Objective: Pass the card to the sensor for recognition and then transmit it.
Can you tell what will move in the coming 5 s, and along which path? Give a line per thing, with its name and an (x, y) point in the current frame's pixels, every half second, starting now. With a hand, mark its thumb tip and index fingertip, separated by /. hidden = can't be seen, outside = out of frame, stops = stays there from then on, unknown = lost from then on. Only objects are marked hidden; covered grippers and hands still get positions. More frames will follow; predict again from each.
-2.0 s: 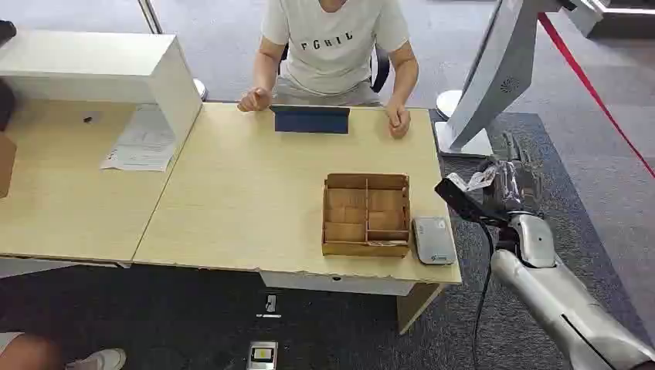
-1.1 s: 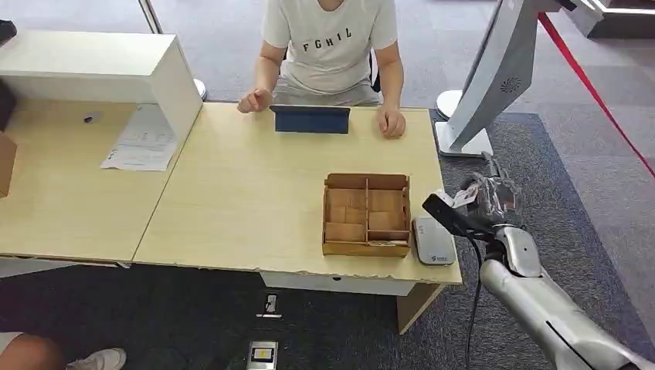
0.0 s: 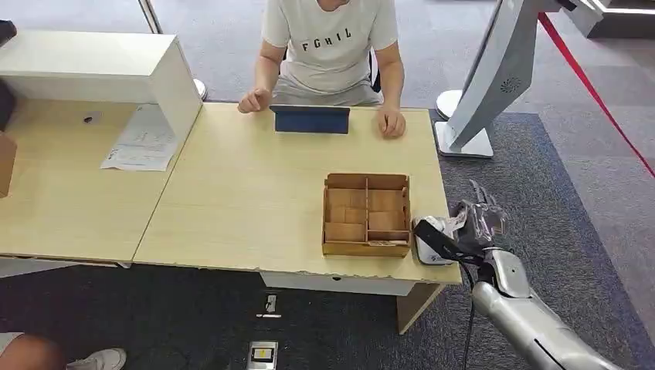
white card: (457, 222) (453, 230) (452, 228) (450, 226) (445, 216) (430, 177) (408, 161) (396, 163) (401, 150) (402, 125) (379, 121)
robot hand: (461, 216)/(460, 206) (456, 224)/(456, 215) (455, 222)/(454, 212) (454, 219)/(452, 210) (449, 210)/(447, 201) (433, 172)/(430, 162) (411, 155)/(408, 145) (400, 157)/(396, 146) (400, 160)/(400, 141) (396, 169)/(402, 127) (387, 176)/(409, 123)
human hand on the right: (381, 126)/(386, 135) (381, 126)/(386, 135) (381, 126)/(386, 135) (381, 126)/(386, 135) (381, 125)/(386, 135) (381, 123)/(387, 134) (374, 124)/(385, 137) (371, 138)/(387, 155) (386, 135)/(397, 150) (398, 117)/(405, 122) (378, 116)/(384, 123)

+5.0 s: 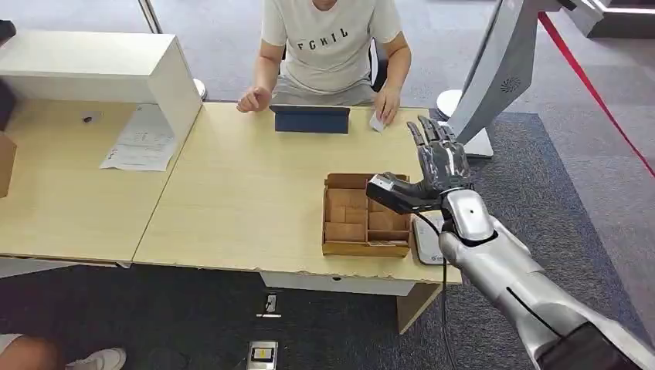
robot hand: (387, 176)/(409, 123) (399, 170)/(427, 124) (422, 179)/(452, 137) (420, 205)/(454, 164) (418, 227)/(444, 182) (411, 243)/(431, 192) (392, 266)/(408, 206) (382, 261)/(393, 197) (383, 258)/(393, 196) (385, 257)/(395, 199) (384, 257)/(394, 202)

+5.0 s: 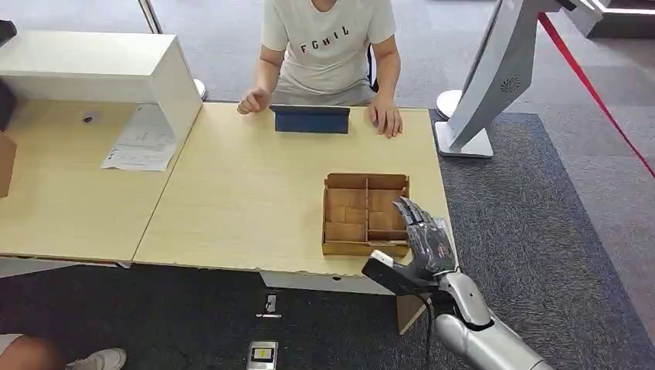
robot hand: (384, 257)/(394, 202) (382, 256)/(392, 203) (381, 259)/(391, 206) (378, 261)/(389, 207) (375, 264)/(383, 209) (375, 268)/(378, 212) (376, 265)/(378, 211) (381, 261)/(380, 215) (385, 257)/(382, 219) (391, 244)/(392, 234) (388, 242)/(388, 232)

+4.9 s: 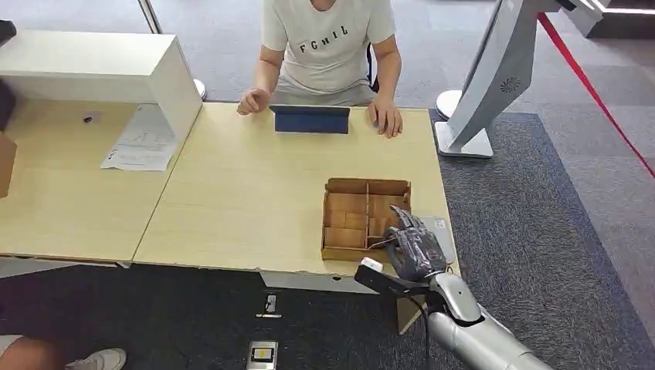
yellow-brown card: (383, 243) (377, 238) (385, 216) (388, 178) (395, 154) (402, 136) (392, 116) (368, 113) (362, 120) stops
robot hand: (389, 245)/(390, 235) (386, 230)/(382, 221) (395, 207)/(391, 198) (396, 168)/(391, 161) (401, 143)/(396, 135) (402, 148)/(402, 124) (400, 156)/(411, 113) (449, 150)/(475, 101) (522, 143)/(554, 95) outside outside
human hand on the right: (372, 121)/(380, 133) (372, 121)/(380, 133) (374, 116)/(382, 130) (370, 109)/(378, 124) (381, 125)/(391, 135) (393, 126)/(403, 132) (386, 108)/(392, 114) (365, 104)/(370, 111) (357, 110)/(363, 119) (358, 111)/(366, 122) (359, 113)/(368, 125)

